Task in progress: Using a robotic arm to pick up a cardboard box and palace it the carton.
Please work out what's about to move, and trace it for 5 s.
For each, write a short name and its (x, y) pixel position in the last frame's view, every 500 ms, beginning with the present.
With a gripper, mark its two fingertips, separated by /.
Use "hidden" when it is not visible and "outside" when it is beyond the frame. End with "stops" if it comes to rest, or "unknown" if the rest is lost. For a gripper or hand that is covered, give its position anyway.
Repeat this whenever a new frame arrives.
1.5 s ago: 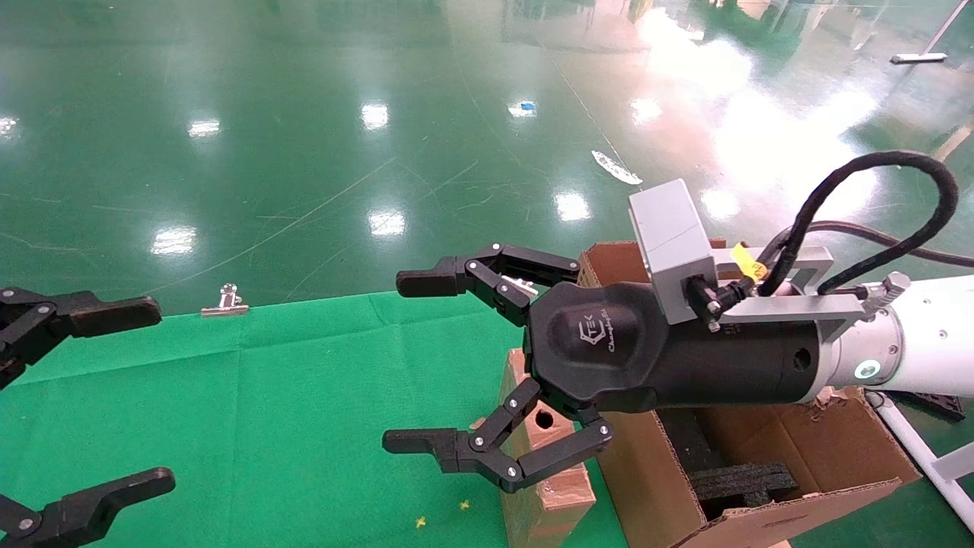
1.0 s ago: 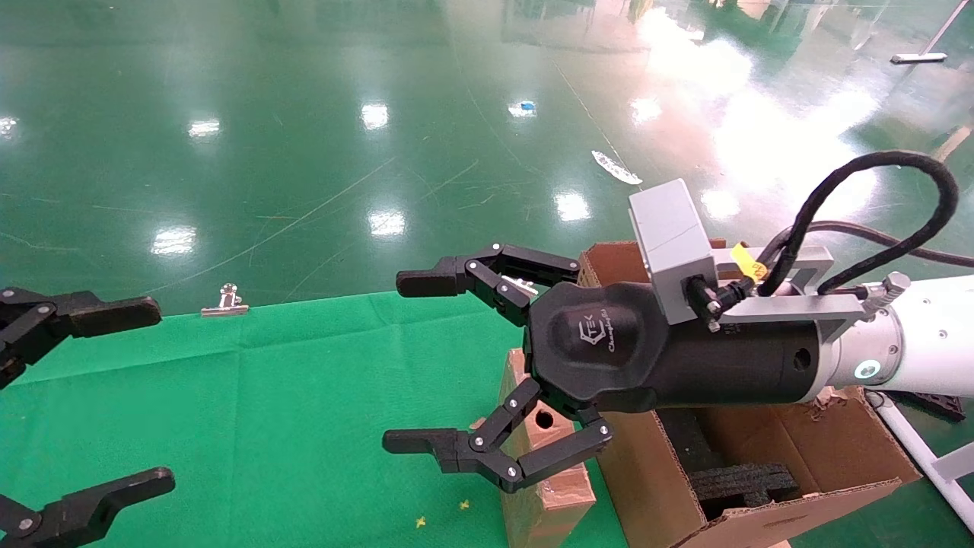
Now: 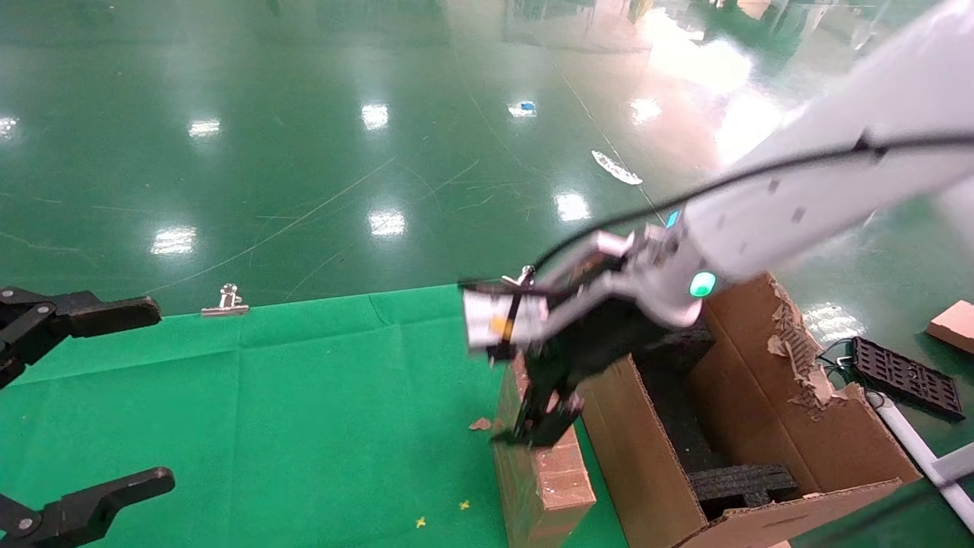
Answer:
small brown cardboard box: (540, 451) (540, 451) (540, 451) (542, 450) (544, 450) (548, 449) (555, 449) (549, 432) (566, 110) (751, 225) (791, 330)
robot's left gripper: outside/(34, 384) outside/(34, 384) outside/(34, 384) outside/(34, 384) outside/(34, 384) outside/(34, 384) outside/(40, 388) (68, 514)/(62, 404) (82, 473)/(79, 431) (84, 456)/(83, 446) (83, 465)/(81, 438)
robot's right gripper: (489, 461)/(474, 385) (553, 445)/(538, 371) (559, 452)/(551, 379) (544, 457)/(573, 404) (523, 459)/(560, 417) (533, 462)/(569, 416) (548, 474)/(577, 434) (530, 418)/(545, 397) (585, 181)/(595, 172) (759, 212)/(770, 207) (791, 324)/(803, 322)

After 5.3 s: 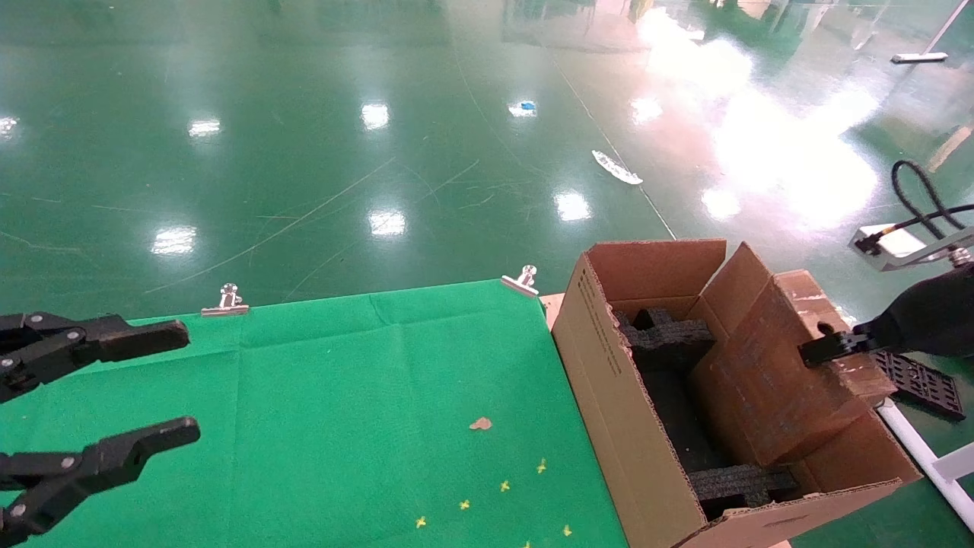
small brown cardboard box: (788, 368) (766, 382) (745, 393) (743, 395) (741, 397) (718, 416) stops
robot's left gripper: (80, 483)/(76, 423) (60, 528)/(54, 397) outside/(36, 386) stops
robot's right gripper: (795, 356)/(807, 354) (776, 377)/(787, 375) (737, 401)/(746, 399) (731, 401)/(739, 398) (738, 387)/(753, 382) (724, 339)/(756, 326) (711, 202)/(756, 175) (676, 178)/(721, 142) (576, 226)/(609, 181) (491, 289)/(514, 228) (428, 369)/(442, 279)

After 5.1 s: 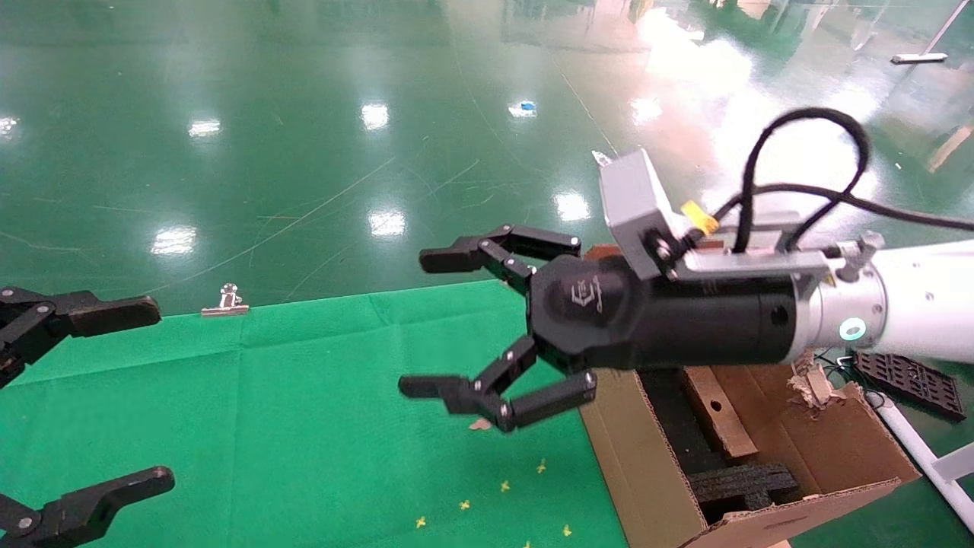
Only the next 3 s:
robot's right gripper: (420, 388)/(431, 290) (405, 453)/(409, 324) (405, 448)/(410, 322) stops

